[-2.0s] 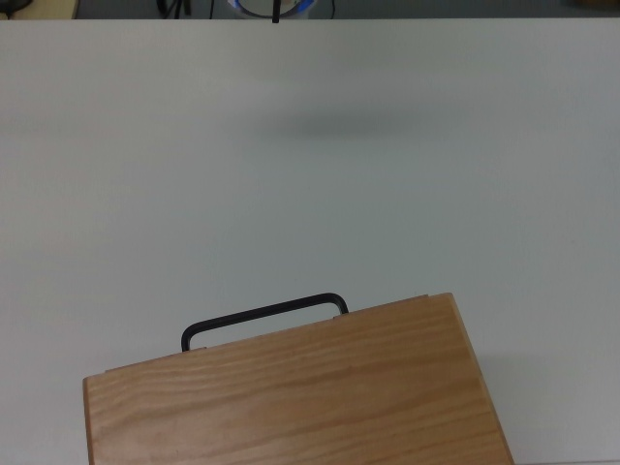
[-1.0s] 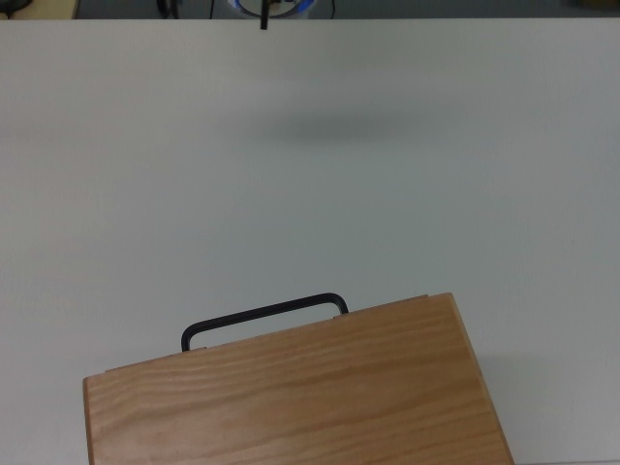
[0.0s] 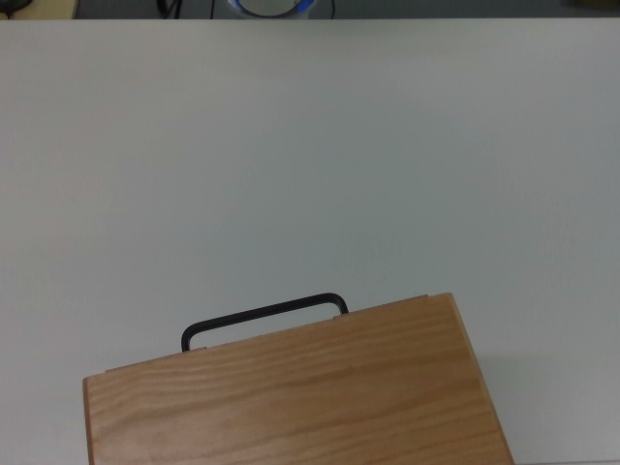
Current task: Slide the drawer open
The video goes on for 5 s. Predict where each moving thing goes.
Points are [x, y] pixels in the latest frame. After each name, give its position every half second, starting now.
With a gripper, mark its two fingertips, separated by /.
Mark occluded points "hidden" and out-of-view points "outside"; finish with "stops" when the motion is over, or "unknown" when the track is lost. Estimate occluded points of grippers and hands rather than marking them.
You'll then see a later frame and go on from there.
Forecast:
wooden drawer with black handle: [299, 442] [299, 442] [299, 442] [299, 442] [299, 442] [299, 442] [299, 442] [299, 439] [298, 436] [291, 407] [286, 388]
gripper: outside outside outside outside/[218, 5] [219, 118]/[237, 153] [232, 243]/[250, 276] [247, 297]/[269, 326] [252, 318]/[264, 330] [254, 320]/[260, 328] [247, 295]/[254, 303] [226, 249]/[232, 259]

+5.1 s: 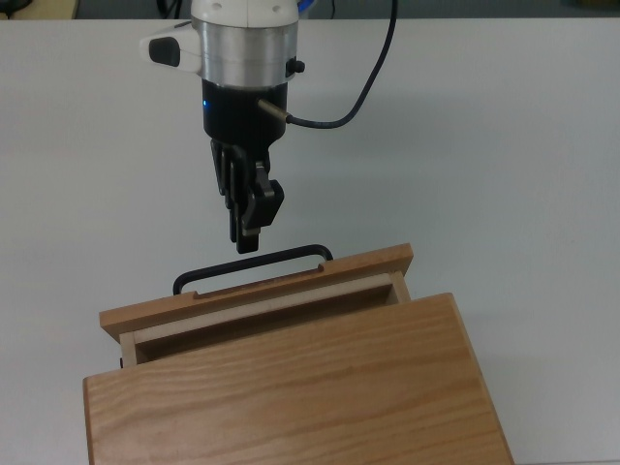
wooden drawer with black handle: [286, 386] [286, 386] [286, 386] [285, 380] [281, 367] [273, 335] [260, 274] [253, 241] stops
gripper: [225, 247]/[231, 257] [222, 241]/[233, 260] [214, 234]/[239, 275] [216, 258]/[233, 283] [220, 268]/[225, 275] [214, 243]/[219, 251] [202, 168]/[206, 176] [197, 131]/[201, 140] [195, 118]/[203, 134] [175, 85]/[211, 128] [159, 55]/[227, 94]

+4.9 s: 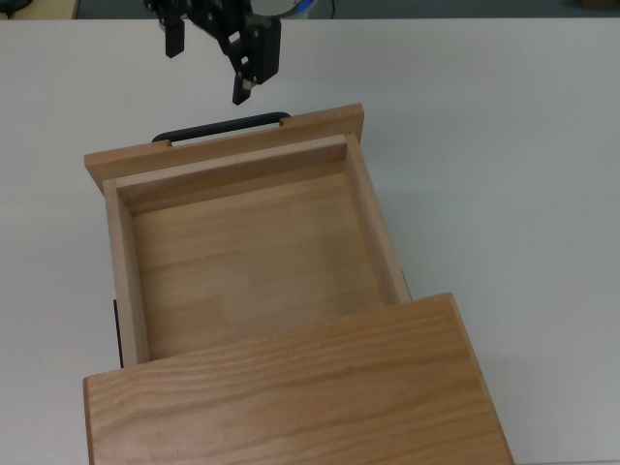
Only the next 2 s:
gripper: [162, 60]/[224, 103] [160, 55]/[238, 77] [187, 45]/[265, 47] stops

